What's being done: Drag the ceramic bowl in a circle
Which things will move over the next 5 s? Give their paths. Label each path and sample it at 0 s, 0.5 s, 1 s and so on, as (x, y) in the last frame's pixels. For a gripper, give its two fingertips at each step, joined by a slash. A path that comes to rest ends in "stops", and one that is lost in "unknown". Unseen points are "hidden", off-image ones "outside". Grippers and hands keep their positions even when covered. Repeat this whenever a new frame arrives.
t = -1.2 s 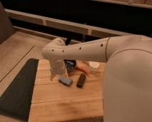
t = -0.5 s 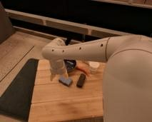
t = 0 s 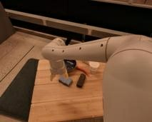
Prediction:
robot's right gripper: (53, 81)/(68, 79) (53, 81)/(68, 79) (53, 80)/(68, 78) (62, 66)/(76, 65) (64, 65)/(78, 63) (71, 61)/(84, 60) (71, 61)/(84, 60) (71, 64)/(83, 63) (72, 66)/(83, 65) (70, 66)/(80, 65) (73, 66)/(77, 65)

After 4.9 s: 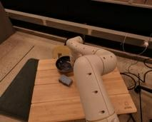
dark ceramic bowl: (66, 64) (64, 64) (64, 64) (67, 64) (65, 64) (60, 64) (64, 66) (68, 65) (65, 63) (63, 64) (66, 64)
robot's right gripper: (73, 66)/(78, 66) (74, 63)/(74, 63) (72, 62)/(73, 62) (78, 62)/(79, 62) (75, 61)/(75, 61) (69, 62)/(70, 62) (73, 64)/(74, 64) (79, 63)/(80, 62) (75, 60)/(75, 59) (72, 62)/(73, 62) (76, 62)/(76, 62)

